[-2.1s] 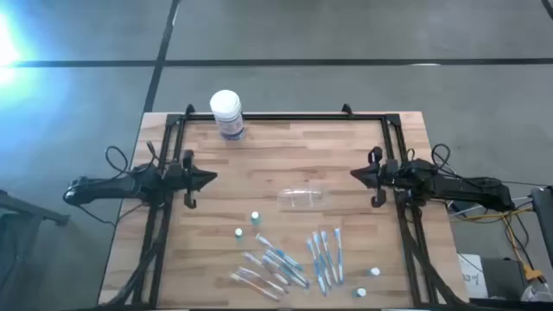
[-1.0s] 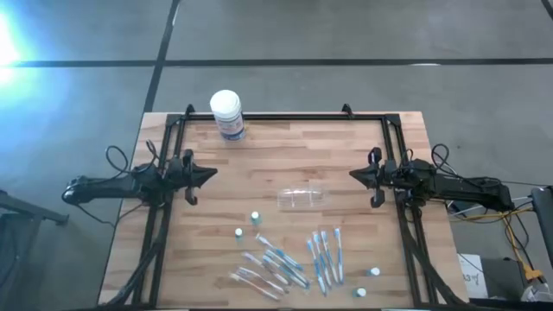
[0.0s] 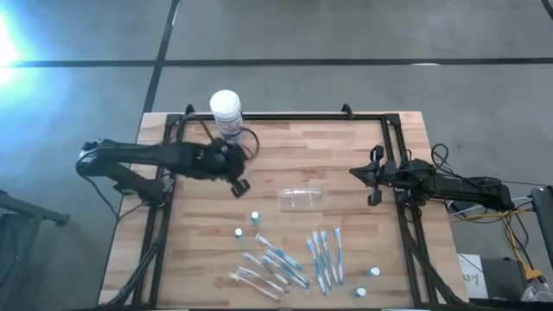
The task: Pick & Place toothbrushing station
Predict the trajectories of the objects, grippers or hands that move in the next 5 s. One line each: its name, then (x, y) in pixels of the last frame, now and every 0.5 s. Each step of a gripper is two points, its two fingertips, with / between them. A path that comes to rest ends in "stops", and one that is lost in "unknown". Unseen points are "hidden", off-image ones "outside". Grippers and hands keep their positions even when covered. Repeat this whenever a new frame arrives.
robot's left gripper: (244, 165)/(246, 167) (250, 187)/(255, 198) (254, 199)/(256, 213) (262, 207)/(266, 221) (260, 208)/(266, 219) (258, 206)/(264, 217) (255, 208)/(260, 220) stops

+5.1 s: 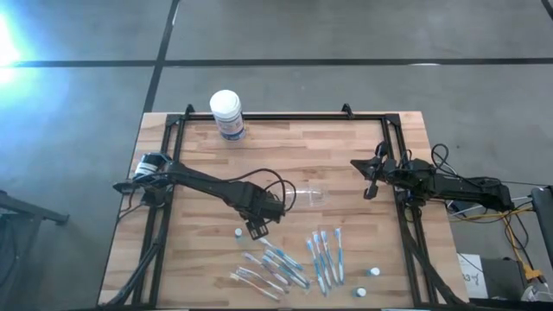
small teal bottle with white cap: hidden hidden hidden hidden (251, 206) (246, 205) (243, 199) (242, 192) (247, 177) (266, 177) hidden
robot's left gripper: (253, 210)/(257, 221) (257, 211)/(261, 221) (257, 212)/(260, 221) (258, 214)/(260, 220) (257, 204)/(258, 209) (239, 198)/(239, 204) (232, 193)/(232, 198) (232, 190)/(232, 195) (236, 170)/(237, 176) (260, 171)/(260, 177) (283, 185)/(281, 191)

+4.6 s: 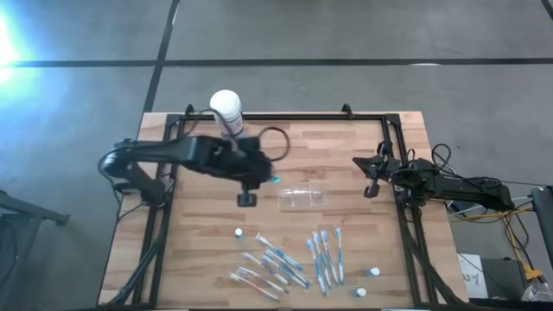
robot's left gripper: (266, 172)/(266, 179) (284, 185)/(282, 191) (285, 183)/(283, 188) (287, 181)/(286, 186) (295, 178)/(293, 183) (300, 181)/(298, 187) stops

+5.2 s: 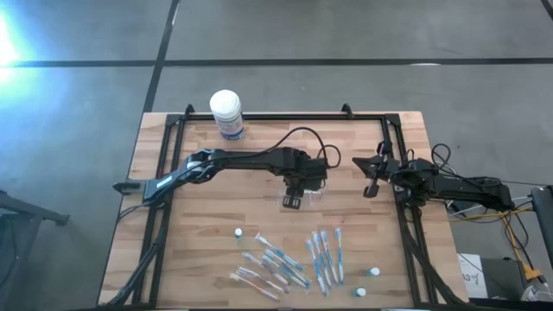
robot's left gripper: (301, 184)/(299, 190) (302, 180)/(300, 189) (287, 174)/(286, 185) (260, 199)/(259, 202) (233, 189)/(233, 189) (229, 187)/(229, 187) (221, 182)/(221, 183) stops
robot's right gripper: (352, 159)/(352, 159) (352, 159)/(352, 159) (352, 160)/(352, 160) (351, 161)/(351, 160) (351, 160)/(351, 160) (351, 160)/(351, 160) (351, 161)/(351, 161) (351, 161)/(351, 161) (351, 161)/(351, 161) (350, 160)/(350, 160) (352, 190)/(352, 190)

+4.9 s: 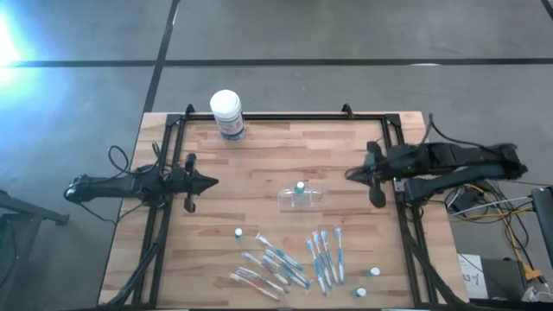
robot's right gripper: (347, 181)/(347, 181) (370, 219)/(370, 219) (380, 256)/(383, 247) (382, 272)/(384, 257) (376, 284)/(378, 269) (372, 286)/(375, 271) (374, 280)/(377, 266) (373, 279)/(377, 265) (373, 279)/(376, 265) (374, 275)/(377, 264) (375, 273)/(375, 268)

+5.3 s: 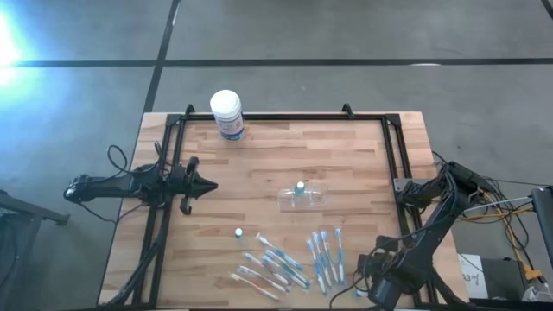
small teal bottle with white cap: hidden hidden (356, 207) (354, 198) (353, 189) (328, 187) hidden hidden hidden hidden hidden
robot's right gripper: (375, 274)/(376, 269) (359, 243)/(358, 237) (364, 211)/(364, 206) (364, 209)/(364, 204) (359, 194)/(359, 189) (333, 190)/(333, 185) (311, 186)/(311, 181) (304, 191)/(304, 186) (300, 196)/(300, 191) stops

